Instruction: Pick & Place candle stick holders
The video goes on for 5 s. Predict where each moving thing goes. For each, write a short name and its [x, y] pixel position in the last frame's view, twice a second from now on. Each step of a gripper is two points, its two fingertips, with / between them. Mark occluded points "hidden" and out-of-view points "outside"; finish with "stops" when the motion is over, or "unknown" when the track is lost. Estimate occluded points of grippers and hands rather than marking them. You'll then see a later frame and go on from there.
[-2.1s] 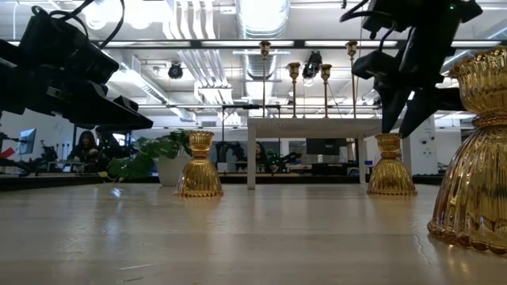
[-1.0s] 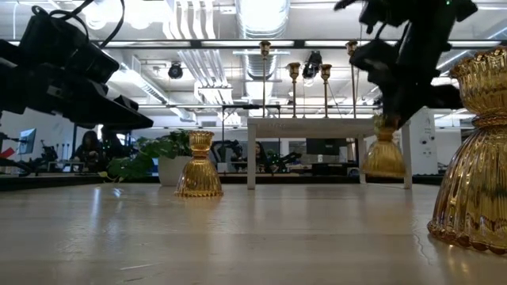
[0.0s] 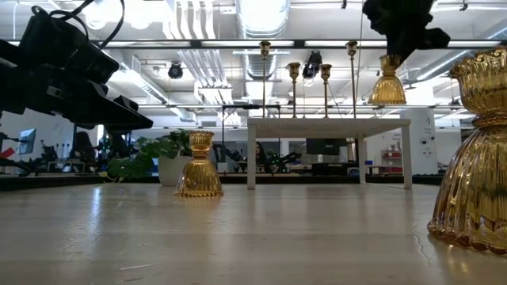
amber ribbed glass candlestick holder: [388, 81] [379, 95] [369, 99] [369, 99] stops
robot's right gripper: [389, 66]/[390, 67] [377, 86]/[378, 87] [369, 87]/[370, 87] [368, 92]/[369, 93] [368, 91]/[369, 91] [371, 92]/[372, 93] [370, 93]/[376, 96] [359, 81]/[369, 86] [369, 32]/[376, 40] outside outside

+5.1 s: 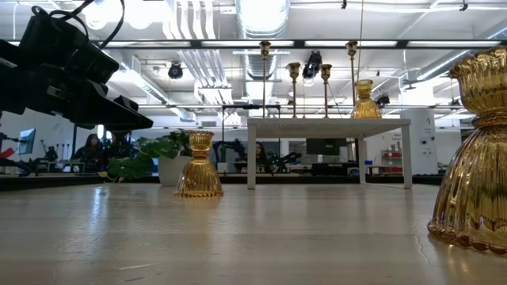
amber ribbed glass candlestick holder: [497, 154] [497, 154] [497, 154] [500, 154] [487, 138] [464, 111] [423, 94] [377, 79] [331, 64] [317, 73] [318, 82]
robot's right gripper: outside outside outside/[471, 32] [500, 76]/[479, 91] outside/[502, 111] [481, 86]/[479, 88] [379, 14]/[379, 16] [330, 33]/[331, 34] [320, 47]/[321, 47] [318, 57]/[319, 58] [320, 71]/[321, 72]

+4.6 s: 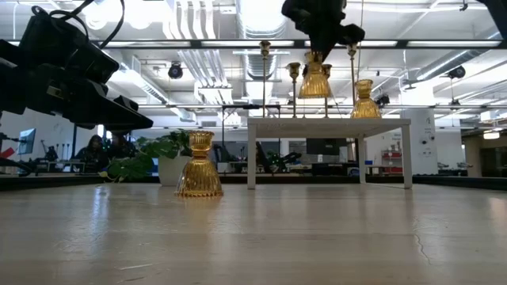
amber ribbed glass candlestick holder: [315, 76] [319, 84] [321, 87] [322, 88] [324, 91] [328, 97] [326, 98] [321, 99] stops
robot's right gripper: [317, 62]/[318, 62] [320, 72]/[321, 72] [321, 73]/[322, 74] [323, 75]/[323, 76] [324, 77]/[325, 78] [328, 84]/[329, 85] [325, 85]/[325, 86] [321, 89]/[322, 89] [323, 89]/[323, 90] stops

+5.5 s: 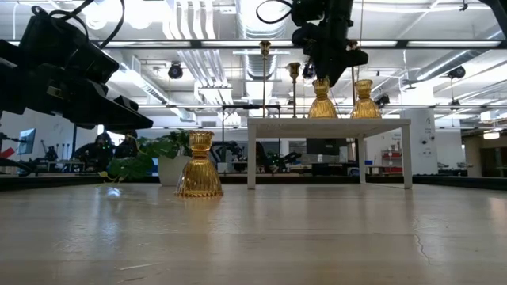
robot's right gripper: [321, 85]/[329, 88] [325, 63]/[335, 68] outside/[341, 7] outside outside [362, 21]/[362, 21] [393, 66]/[393, 66] [404, 79]/[404, 79] [410, 62]/[410, 62] [408, 69]/[408, 69] [408, 72]/[408, 72]

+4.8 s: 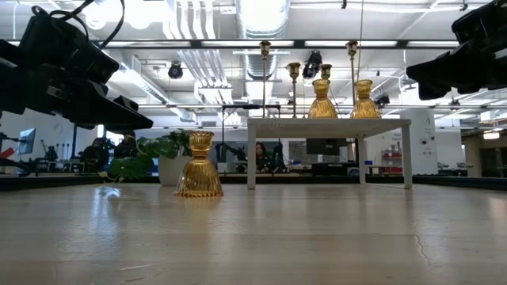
amber ribbed glass candlestick holder: [200, 165] [200, 165] [200, 165] [200, 165] [200, 165] [200, 165] [200, 165] [200, 165] [205, 164] [208, 163] [224, 131]
robot's left gripper: [151, 125]/[139, 120] [151, 125]/[139, 120] [158, 122]/[153, 113] [191, 46]/[191, 26] [183, 59]/[180, 46] [192, 112]/[186, 106] [200, 133]/[198, 128] [202, 151]/[203, 147] [206, 149]/[206, 148] [204, 145]/[204, 144] [223, 98]/[223, 96]

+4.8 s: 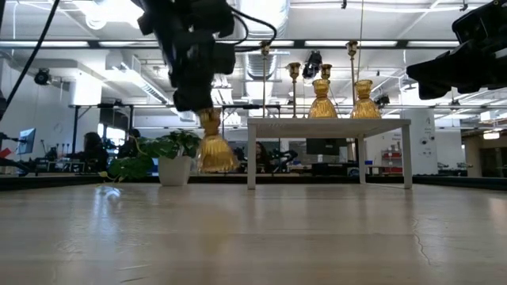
amber ribbed glass candlestick holder: [215, 142] [237, 116] [260, 89] [274, 78] [269, 80] [245, 66] [221, 84] [203, 127] [191, 163] [197, 164] [200, 165]
robot's left gripper: [211, 124]/[211, 122] [234, 66]/[234, 64] [258, 57]/[258, 55] [263, 68]/[264, 67] [270, 68]/[271, 67] [242, 41]/[242, 39] [205, 77]/[205, 75] [191, 134]/[191, 133] [192, 146]/[191, 145] [201, 148]/[199, 145] [209, 109]/[207, 104]

